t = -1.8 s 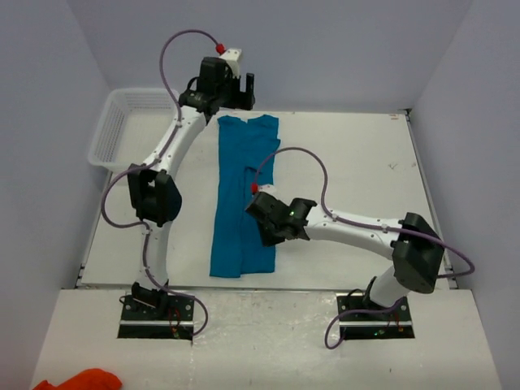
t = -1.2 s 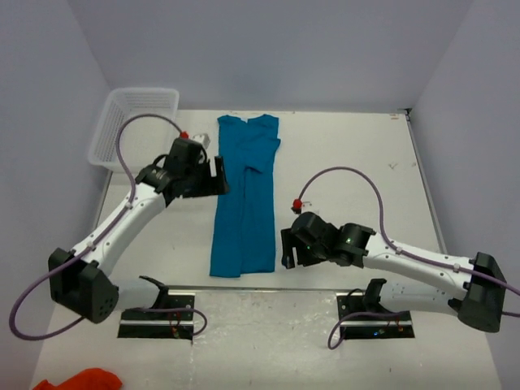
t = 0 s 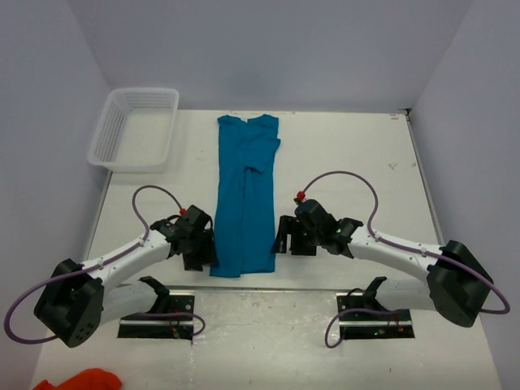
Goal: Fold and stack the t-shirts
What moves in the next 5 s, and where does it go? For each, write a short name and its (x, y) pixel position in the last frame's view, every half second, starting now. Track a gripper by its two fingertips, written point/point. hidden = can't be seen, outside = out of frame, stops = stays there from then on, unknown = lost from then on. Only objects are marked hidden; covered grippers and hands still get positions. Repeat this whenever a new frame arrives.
robot's left gripper: (204, 269)/(219, 265) (218, 272)/(230, 268) (215, 277)/(229, 272) (213, 279)/(226, 273) (214, 278)/(227, 273) (214, 274)/(224, 270) (216, 273)/(219, 271) (218, 272)/(218, 272) (219, 272)/(219, 272) (219, 271)/(219, 271) (219, 262)/(219, 262)
robot's right gripper: (271, 251)/(290, 253) (270, 250)/(288, 252) (269, 256)/(287, 259) (269, 256)/(287, 259) (270, 257)/(288, 259) (270, 257)/(287, 260) (267, 257)/(283, 259) (262, 265)/(276, 268) (257, 265)/(267, 268) (269, 269)/(269, 269) (271, 264)/(271, 264)

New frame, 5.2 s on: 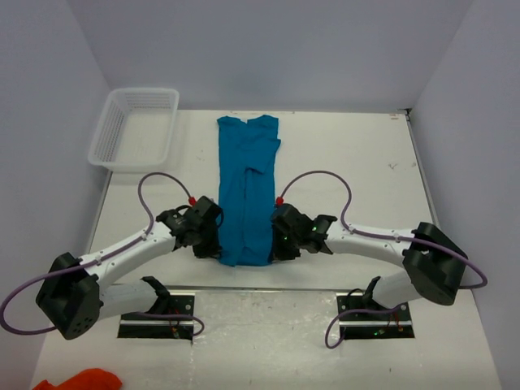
blue t-shirt: (247, 192) (248, 173) (247, 169) (247, 168) (248, 167) (248, 166) (248, 166) (248, 166) (248, 166) (248, 166) (253, 174)
robot's left gripper: (220, 256)/(220, 256) (231, 216)/(231, 216) (223, 190)/(223, 190) (228, 185)/(228, 185) (228, 171)/(228, 171) (213, 167)/(238, 163) (245, 166)/(245, 166) (250, 177)/(250, 177) (248, 173)/(248, 173) (249, 173)/(249, 173) (245, 185)/(245, 185)
robot's right gripper: (270, 260)/(270, 260) (270, 216)/(270, 216) (271, 194)/(271, 194) (269, 184)/(269, 184) (268, 174)/(268, 174) (259, 166)/(280, 164) (277, 179)/(277, 179) (262, 189)/(262, 189) (258, 197)/(258, 197) (262, 209)/(262, 209) (270, 219)/(270, 219)

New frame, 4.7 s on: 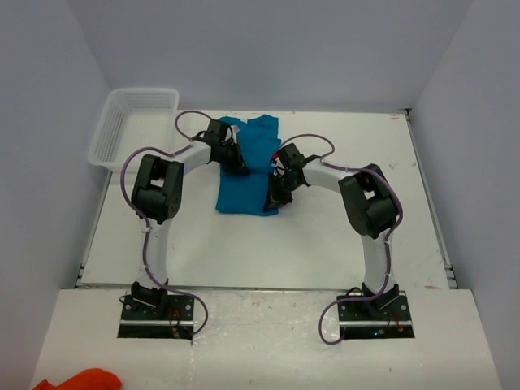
blue t-shirt: (249, 167) (255, 179) (262, 191) (260, 200) (254, 203) stops
robot's left gripper: (249, 174)/(249, 174) (243, 193)/(243, 193) (261, 201)/(261, 201) (256, 212)/(256, 212) (254, 209)/(254, 209) (239, 172)/(260, 170) (209, 235)/(232, 230) (211, 248)/(231, 243) (212, 258)/(230, 252) stops
robot's right gripper: (264, 211)/(264, 211) (273, 226)/(273, 226) (269, 247)/(269, 247) (274, 256)/(274, 256) (274, 257)/(274, 257) (265, 201)/(288, 197) (288, 254)/(310, 253) (284, 253)/(298, 254) (283, 251)/(295, 253) (275, 254)/(285, 255) (271, 256)/(281, 258)

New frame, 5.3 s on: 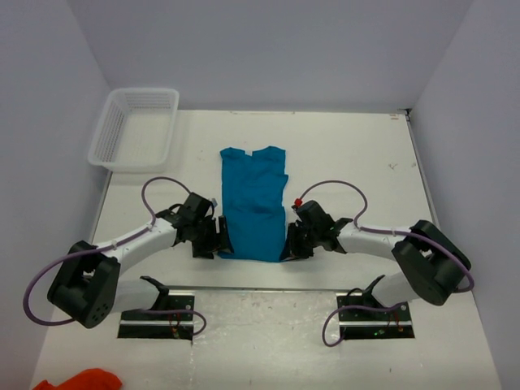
blue t-shirt: (253, 206) (253, 206) (253, 206) (253, 206) (253, 206) (253, 206) (253, 204) (254, 201) (254, 189) (255, 179) (251, 172)
robot's left gripper: (215, 257)/(233, 252) (215, 257)/(235, 251) (221, 256)/(227, 254) (223, 258)/(223, 258) (221, 257)/(221, 257) (221, 258)/(221, 258) (223, 258)/(223, 258) (226, 243)/(226, 243) (227, 206)/(227, 206) (227, 172)/(227, 172) (222, 160)/(222, 160)
robot's right gripper: (280, 259)/(282, 260) (279, 260)/(279, 260) (279, 260)/(279, 260) (279, 260)/(279, 260) (279, 260)/(279, 260) (286, 256)/(286, 256) (287, 259)/(287, 259) (285, 244)/(285, 244) (285, 201)/(285, 201) (281, 164)/(281, 164) (276, 153)/(276, 153)

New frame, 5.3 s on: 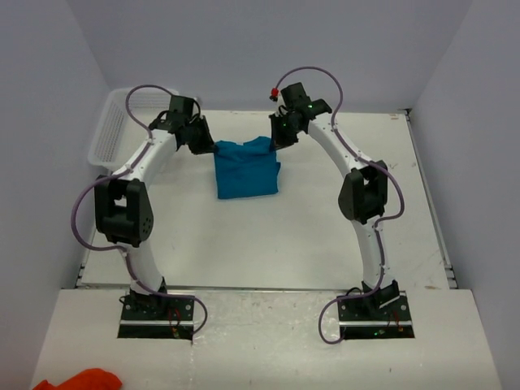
blue t-shirt: (247, 169) (247, 168) (247, 168) (247, 168) (248, 174) (250, 193) (252, 213) stops
robot's left gripper: (218, 150)/(218, 150) (215, 156)/(219, 154) (222, 120)/(226, 119) (246, 156)/(246, 156) (243, 168)/(243, 168) (248, 194)/(248, 194) (239, 179)/(239, 179) (218, 194)/(222, 193) (216, 199)/(220, 199) (211, 198)/(216, 198) (210, 197)/(219, 195)
robot's right gripper: (271, 149)/(271, 149) (263, 151)/(282, 150) (275, 148)/(275, 148) (253, 166)/(253, 166) (257, 185)/(257, 185) (262, 213)/(262, 213) (258, 217)/(270, 216) (266, 194)/(282, 192) (272, 188)/(285, 187) (270, 191)/(277, 191) (271, 188)/(271, 188)

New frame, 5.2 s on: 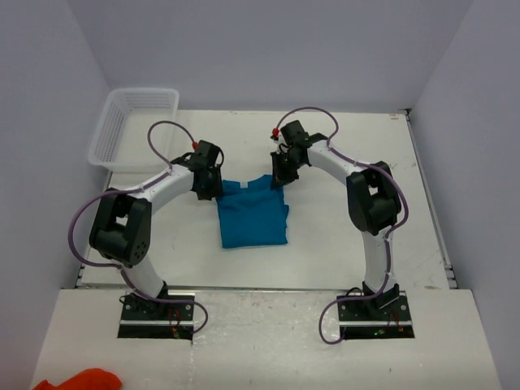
blue t-shirt: (252, 213) (250, 211) (248, 209) (247, 194) (244, 188) (242, 186) (242, 186) (241, 189) (240, 206) (240, 219) (240, 221)
robot's left gripper: (213, 199)/(221, 197) (219, 197)/(219, 197) (216, 182)/(216, 182) (216, 168)/(216, 168) (201, 170)/(212, 166) (209, 143)/(223, 139) (245, 165)/(245, 165) (249, 171)/(249, 171) (248, 189)/(248, 189) (249, 206)/(249, 206) (250, 206)/(250, 206)
robot's right gripper: (271, 188)/(271, 188) (272, 188)/(272, 188) (276, 186)/(276, 186) (268, 159)/(268, 159) (262, 157)/(275, 157) (272, 157)/(272, 157) (256, 184)/(256, 184) (255, 202)/(255, 202) (254, 226)/(254, 226) (251, 244)/(263, 241) (263, 224)/(286, 221)

